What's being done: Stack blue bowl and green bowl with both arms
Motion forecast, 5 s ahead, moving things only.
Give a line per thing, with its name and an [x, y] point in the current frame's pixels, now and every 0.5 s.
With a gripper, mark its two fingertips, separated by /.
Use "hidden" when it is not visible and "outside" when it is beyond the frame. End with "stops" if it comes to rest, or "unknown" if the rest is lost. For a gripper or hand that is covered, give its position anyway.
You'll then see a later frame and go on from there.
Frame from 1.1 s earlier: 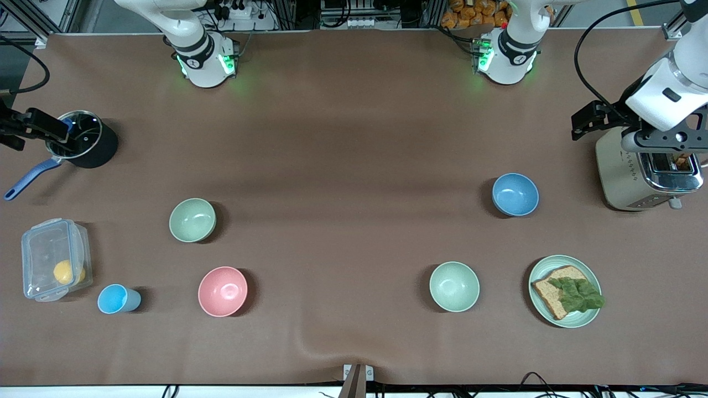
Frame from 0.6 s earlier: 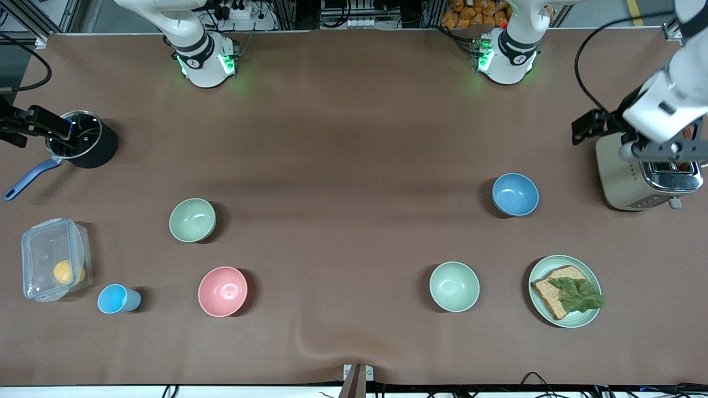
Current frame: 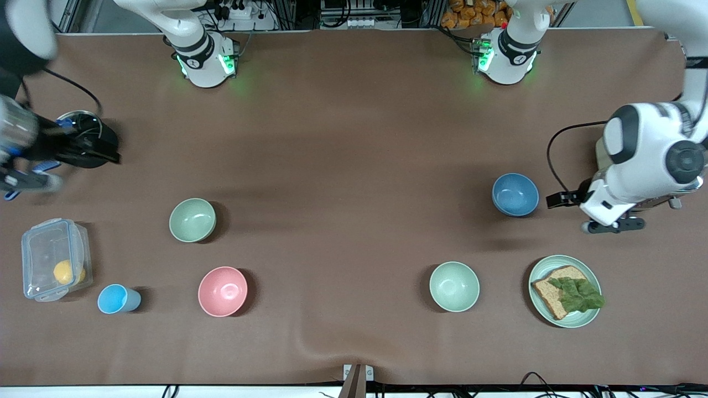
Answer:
green bowl: [193, 220] [193, 220] [193, 220] [193, 220] [193, 219] [197, 218] [204, 217] [233, 216] [279, 215] [309, 214] [339, 213]
blue bowl: [514, 195] [514, 195] [514, 195] [514, 195] [516, 201] [516, 203] [515, 200] [504, 197] [476, 198] [441, 200] [407, 202]
robot's left gripper: [550, 206]/[582, 203] [530, 200]/[560, 197] [523, 199]/[549, 197] [527, 199]/[538, 198] [533, 201]/[535, 200] [542, 201]/[543, 201] [546, 198]/[547, 198] [524, 197]/[526, 197] [510, 196]/[512, 195] [474, 194]/[476, 194] [432, 197]/[434, 196]
robot's right gripper: [78, 162]/[119, 160] [135, 194]/[169, 192] [167, 212]/[197, 211] [172, 216]/[200, 214] [168, 217]/[197, 216] [168, 218]/[195, 216] [183, 218]/[186, 218] [205, 218]/[207, 218] [278, 212]/[279, 212] [322, 207]/[324, 207] [291, 207]/[311, 219]

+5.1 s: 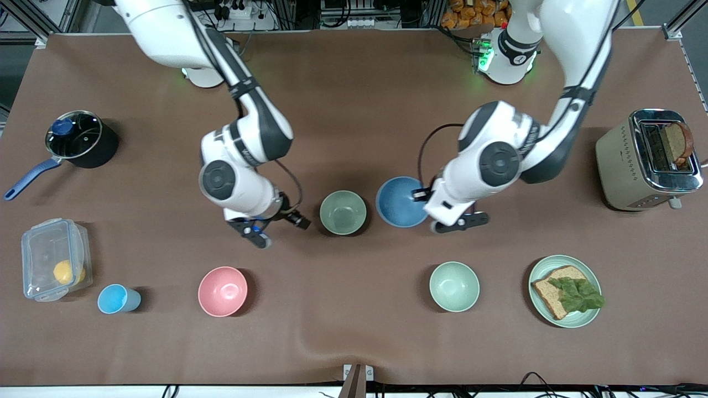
blue bowl: [403, 202] [383, 204] [363, 206] [343, 208] stops
robot's left gripper: [424, 198]/[426, 198] [369, 203]/[371, 203] [366, 202]/[367, 202] [363, 203]/[365, 203] [362, 206]/[363, 206] [357, 209]/[366, 207] [370, 224]/[400, 215] [475, 205]/[512, 190] [558, 178]/[601, 170] [577, 158]/[622, 151] [574, 145]/[619, 139]
robot's right gripper: [284, 207]/[305, 223] [292, 206]/[307, 231] [295, 213]/[307, 237] [300, 212]/[311, 237] [301, 211]/[313, 237] [300, 214]/[311, 239] [286, 216]/[303, 238] [224, 215]/[253, 228] [123, 185]/[163, 181] [39, 155]/[87, 149] [29, 151]/[77, 149]

